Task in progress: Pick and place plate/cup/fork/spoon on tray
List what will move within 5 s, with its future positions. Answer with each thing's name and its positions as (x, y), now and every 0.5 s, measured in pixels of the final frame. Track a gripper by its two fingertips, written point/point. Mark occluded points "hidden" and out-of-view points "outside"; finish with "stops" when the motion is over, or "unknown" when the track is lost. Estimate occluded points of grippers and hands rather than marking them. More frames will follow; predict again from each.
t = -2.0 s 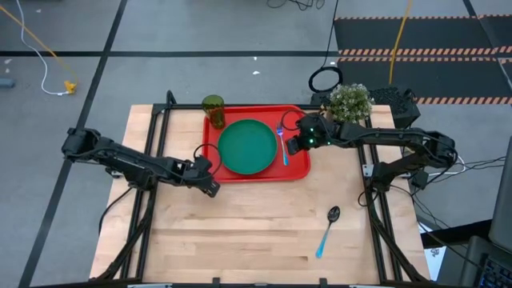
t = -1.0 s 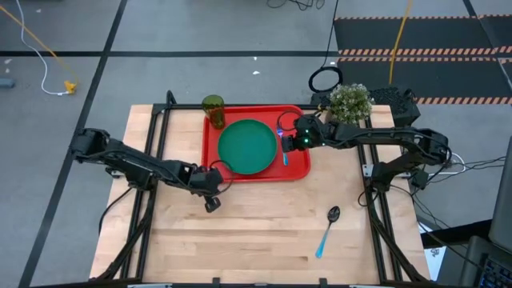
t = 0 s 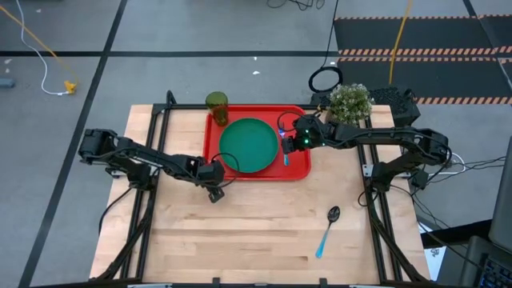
robot's left gripper: (218, 182)/(218, 182) (219, 184)/(219, 184) (228, 191)/(228, 192) stops
robot's right gripper: (282, 144)/(283, 143) (290, 149)/(292, 149) (287, 159)/(287, 159) (286, 164)/(286, 164) stops

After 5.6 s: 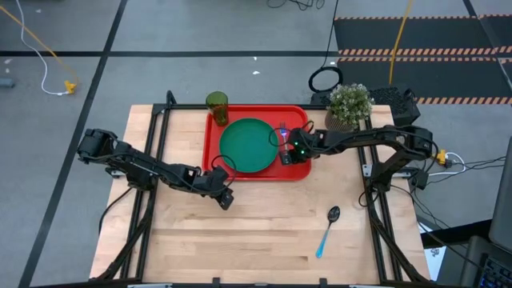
robot's left gripper: (232, 192)/(232, 192) (231, 199)/(231, 199) (229, 205)/(229, 205) stops
robot's right gripper: (288, 160)/(288, 160) (288, 162)/(288, 162) (291, 158)/(291, 158) (290, 161)/(290, 161) (290, 162)/(290, 162) (289, 162)/(289, 162) (289, 163)/(289, 163) (288, 163)/(288, 163) (290, 162)/(290, 162) (312, 177)/(312, 177) (318, 200)/(321, 200)

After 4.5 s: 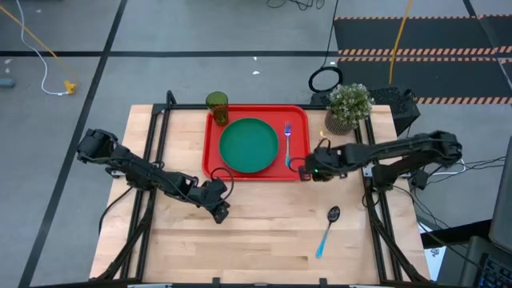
robot's left gripper: (229, 206)/(229, 206) (229, 208)/(229, 208) (231, 211)/(231, 211) (228, 215)/(228, 215) (224, 216)/(224, 217) (225, 215)/(225, 216) (225, 214)/(225, 215) (225, 213)/(225, 213) (225, 216)/(225, 216) (225, 215)/(225, 216) (226, 210)/(226, 210)
robot's right gripper: (312, 177)/(312, 177) (318, 200)/(321, 200) (323, 212)/(335, 212) (324, 224)/(337, 224) (326, 222)/(339, 223) (324, 223)/(337, 223) (329, 221)/(337, 221) (332, 217)/(334, 217) (328, 221)/(335, 221) (334, 227)/(340, 227) (335, 227)/(338, 227)

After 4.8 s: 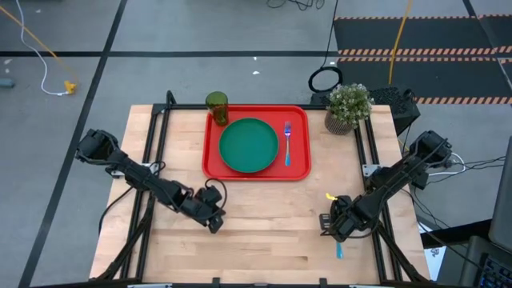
blue-handled spoon: (337, 230) (340, 230) (331, 220) (314, 188) (299, 159) (297, 149) (295, 141) stops
robot's left gripper: (225, 213)/(225, 214) (227, 206)/(227, 206) (228, 205)/(228, 205) (228, 201)/(228, 201) (228, 190)/(228, 190) (228, 183)/(228, 183) (227, 176)/(227, 176) (221, 162)/(221, 162) (219, 157)/(219, 160) stops
robot's right gripper: (334, 227)/(339, 227) (336, 227)/(337, 227) (330, 216)/(330, 216) (311, 184)/(311, 184) (296, 155)/(296, 155) (291, 134)/(291, 134) (294, 137)/(294, 137) (299, 141)/(299, 141) stops

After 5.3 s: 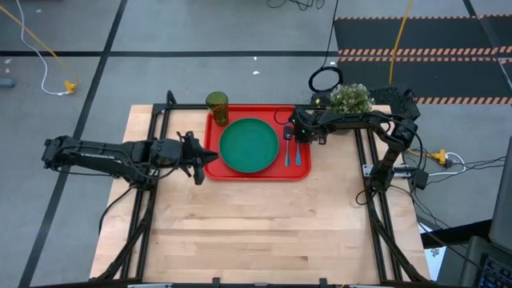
robot's left gripper: (218, 154)/(219, 157) (218, 155)/(219, 157) (218, 155)/(219, 157) (218, 155)/(219, 157) (218, 155)/(219, 157) (219, 148)/(220, 150) (220, 146)/(220, 147) (207, 145)/(207, 145) (207, 157)/(207, 157) (207, 151)/(207, 151) (215, 157)/(215, 157)
robot's right gripper: (297, 141)/(297, 141) (296, 140)/(297, 140) (295, 139)/(296, 140) (293, 138)/(299, 139) (290, 129)/(297, 128) (290, 128)/(293, 125) (289, 123)/(289, 123) (275, 147)/(275, 147) (284, 171)/(284, 171) (307, 174)/(307, 174) (312, 180)/(312, 180)

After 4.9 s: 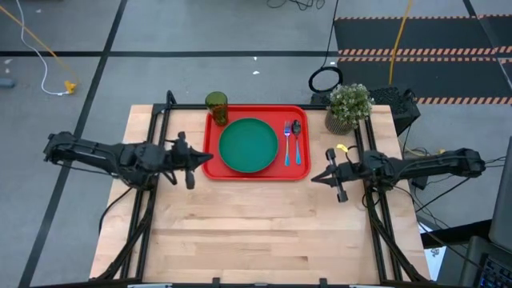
robot's left gripper: (213, 156)/(213, 156) (221, 164)/(221, 164) (223, 166)/(223, 166) (223, 166)/(223, 166) (222, 167)/(222, 167) (223, 171)/(223, 171) (217, 178)/(217, 178) (209, 181)/(209, 181) (201, 182)/(201, 182) (201, 168)/(201, 168) (201, 170)/(201, 170)
robot's right gripper: (311, 179)/(311, 179) (313, 178)/(313, 178) (314, 174)/(314, 174) (321, 169)/(321, 169) (320, 177)/(320, 177) (321, 169)/(321, 169) stops

